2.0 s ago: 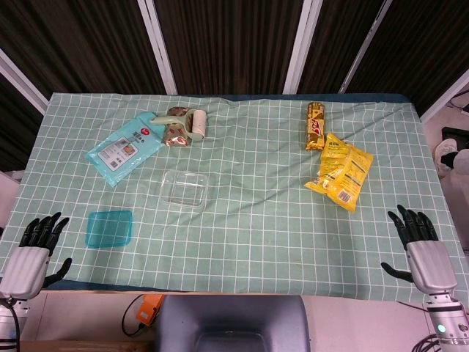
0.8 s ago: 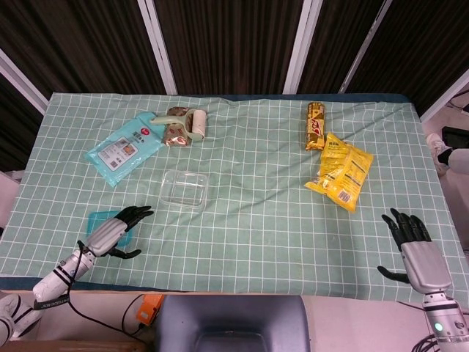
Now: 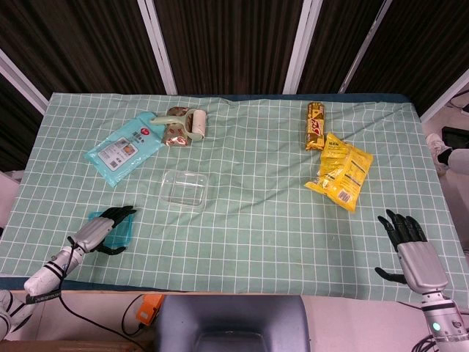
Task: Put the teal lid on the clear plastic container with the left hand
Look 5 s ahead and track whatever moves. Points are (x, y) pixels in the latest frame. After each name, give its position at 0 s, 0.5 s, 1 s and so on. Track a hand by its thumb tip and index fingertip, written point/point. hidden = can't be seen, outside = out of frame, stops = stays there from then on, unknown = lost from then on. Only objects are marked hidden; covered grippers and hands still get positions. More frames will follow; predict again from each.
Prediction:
teal plastic lid: (108, 229) (108, 229) (107, 229) (105, 229) (103, 223) (130, 197) (160, 183) (174, 183) (175, 186) (179, 188) (182, 190)
left robot hand: (125, 248)/(136, 210) (119, 248)/(129, 211) (117, 248)/(126, 209) (113, 249)/(123, 210) (110, 242)/(119, 202) (136, 216)/(150, 174) (162, 200)/(182, 163) (177, 202)/(194, 166) (180, 205)/(196, 168) (185, 207)/(201, 171) (189, 209)/(204, 172)

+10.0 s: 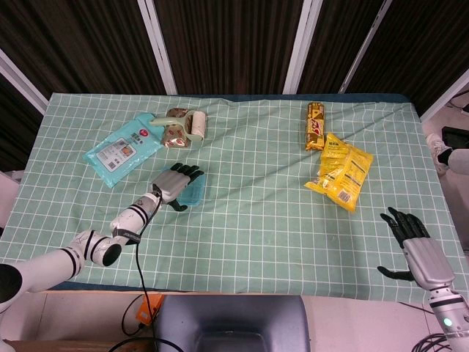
left robot hand: (187, 207)/(204, 172) (179, 212)/(199, 175) (162, 224)/(180, 188) (161, 226)/(178, 190) (160, 226)/(178, 191) (163, 221)/(180, 185) (170, 205)/(182, 168) (169, 199)/(180, 169) stops

